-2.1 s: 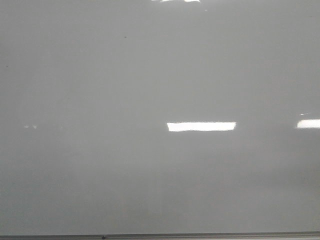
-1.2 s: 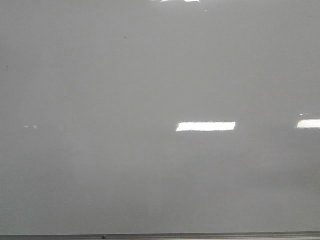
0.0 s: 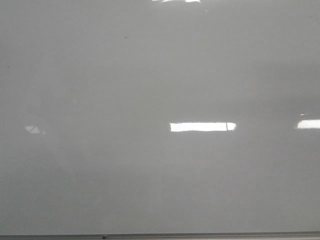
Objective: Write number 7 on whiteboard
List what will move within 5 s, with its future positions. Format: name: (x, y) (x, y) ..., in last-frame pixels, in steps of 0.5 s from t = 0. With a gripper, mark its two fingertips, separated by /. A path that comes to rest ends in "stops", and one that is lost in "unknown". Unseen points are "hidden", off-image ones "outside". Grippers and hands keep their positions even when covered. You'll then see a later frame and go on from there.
black whiteboard marker with red attachment: hidden hidden hidden hidden hidden hidden hidden (153, 51) (169, 27) stops
left gripper: outside outside outside outside outside outside outside (123, 103)/(138, 87) (141, 85)/(159, 67) (143, 86)/(161, 67) (114, 80)/(137, 58)
right gripper: outside outside outside outside outside outside outside outside (236, 21)/(214, 5) (221, 22)/(199, 7) (217, 21)/(197, 6)

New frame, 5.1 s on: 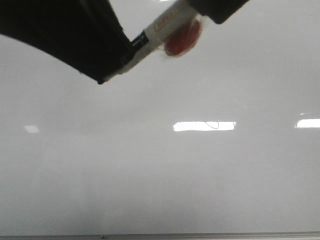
black whiteboard marker with red attachment: (169, 26) (149, 25) (129, 24) (119, 32) (132, 33) (158, 31) (154, 62) (147, 65) (121, 45) (88, 28) (56, 21)
left gripper: (106, 79)/(130, 55) outside outside outside outside outside outside outside outside (14, 71)/(35, 20) outside
right gripper: (217, 20)/(197, 6) (181, 22)/(166, 9) (145, 23)/(134, 12) (130, 32)/(120, 21) (144, 33)/(134, 22) (171, 30)/(161, 19) (169, 60)/(158, 49) (163, 63)/(150, 53) (155, 38)/(133, 27) (150, 19)/(122, 7) outside

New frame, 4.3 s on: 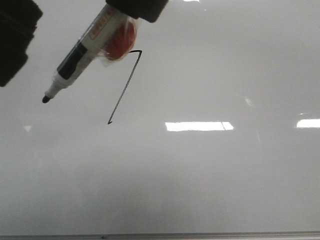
black whiteboard marker with red attachment: (103, 31) (71, 24) (39, 18) (7, 11) hidden hidden hidden hidden hidden hidden hidden

